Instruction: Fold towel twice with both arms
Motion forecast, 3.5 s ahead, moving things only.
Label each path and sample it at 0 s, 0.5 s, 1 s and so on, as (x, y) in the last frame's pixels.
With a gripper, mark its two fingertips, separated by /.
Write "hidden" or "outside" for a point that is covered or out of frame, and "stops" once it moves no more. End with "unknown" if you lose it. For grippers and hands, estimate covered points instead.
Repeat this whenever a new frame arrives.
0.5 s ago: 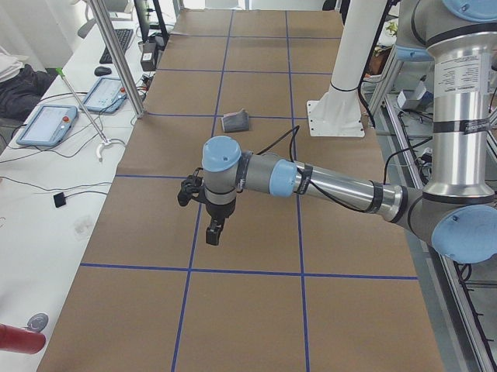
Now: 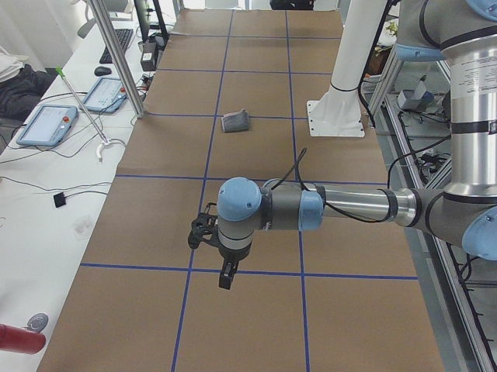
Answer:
robot's left gripper: (228, 284)/(238, 254) (237, 288)/(243, 257) (235, 285)/(242, 255) (232, 282)/(240, 253) (231, 285)/(239, 255) (234, 290)/(242, 260) stops

